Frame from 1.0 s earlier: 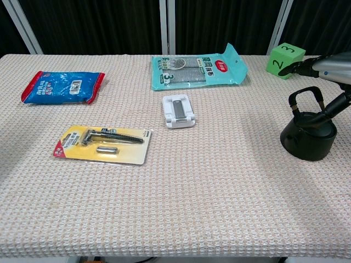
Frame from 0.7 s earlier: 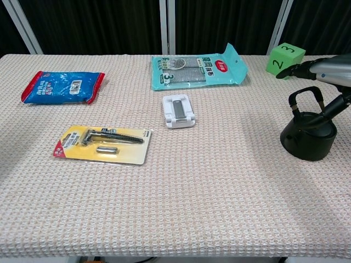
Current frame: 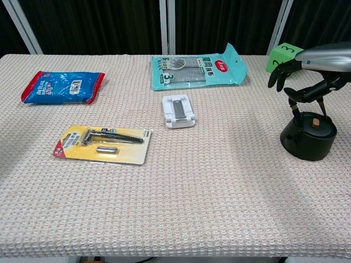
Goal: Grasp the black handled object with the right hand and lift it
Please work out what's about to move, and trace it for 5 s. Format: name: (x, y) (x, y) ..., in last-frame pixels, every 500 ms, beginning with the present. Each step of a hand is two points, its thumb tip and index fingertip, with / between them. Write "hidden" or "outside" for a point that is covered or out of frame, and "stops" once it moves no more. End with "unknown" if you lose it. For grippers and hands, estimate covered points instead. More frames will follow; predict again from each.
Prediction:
black teapot with handle: (309, 128) (309, 128) (309, 128) (309, 128) (309, 128) (308, 129) (308, 129) (305, 127) (302, 110) (307, 96) (308, 91)
right robot hand: (284, 89)/(278, 91) (281, 93)/(285, 104) (284, 101)/(292, 105) (285, 117)/(297, 108) (286, 122)/(304, 110) (290, 126)/(310, 110) (292, 128)/(314, 110) (292, 127)/(315, 108) (283, 112)/(310, 91) (278, 80)/(305, 68) (284, 60)/(304, 60)

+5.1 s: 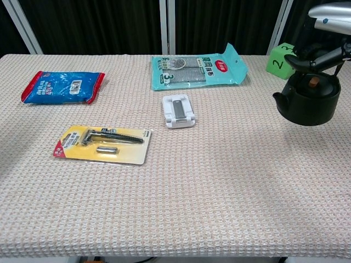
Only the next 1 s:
black teapot with handle: (308, 90) (305, 86) (305, 80)
right robot hand: (285, 56)/(304, 59) (282, 55)/(300, 58) (278, 58)/(296, 60)

